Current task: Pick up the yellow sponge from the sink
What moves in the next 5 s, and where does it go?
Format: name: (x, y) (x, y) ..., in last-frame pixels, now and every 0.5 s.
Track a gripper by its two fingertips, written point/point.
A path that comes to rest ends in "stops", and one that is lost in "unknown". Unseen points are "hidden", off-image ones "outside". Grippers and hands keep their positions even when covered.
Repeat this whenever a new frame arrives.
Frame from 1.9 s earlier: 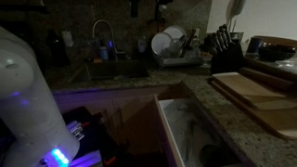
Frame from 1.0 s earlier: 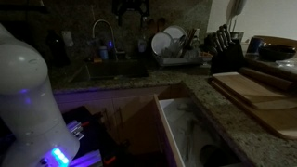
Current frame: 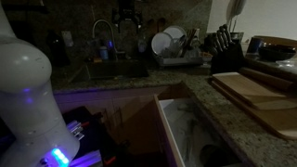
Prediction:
gripper: (138, 33)/(121, 33) (145, 36)/(130, 36) (145, 37)/(130, 37) (145, 38)/(131, 39) (145, 41)/(132, 42) (147, 40)/(134, 41) (143, 39)/(130, 38) (135, 34)/(122, 30) (128, 44)/(117, 38) (124, 59)/(113, 54) (122, 69)/(112, 64)

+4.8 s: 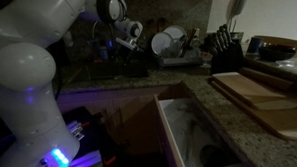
gripper: (122, 67)/(113, 62) (122, 69)/(112, 64) (120, 78)/(113, 74) (117, 82)/(113, 78) (117, 82)/(116, 81) (118, 84)/(119, 84) (121, 83)/(124, 85) (124, 82)/(128, 84) (130, 83)/(136, 85) (134, 87)/(139, 87) (139, 89)/(142, 89)

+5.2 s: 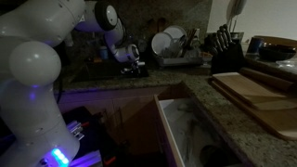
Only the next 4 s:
gripper: (140, 89)/(142, 88) (138, 90)/(140, 90) (138, 92)/(138, 91) (138, 91)/(138, 91) (136, 82)/(137, 82) (132, 75)/(133, 75) (132, 76)/(133, 76) (132, 81)/(138, 80) (113, 76)/(129, 77)

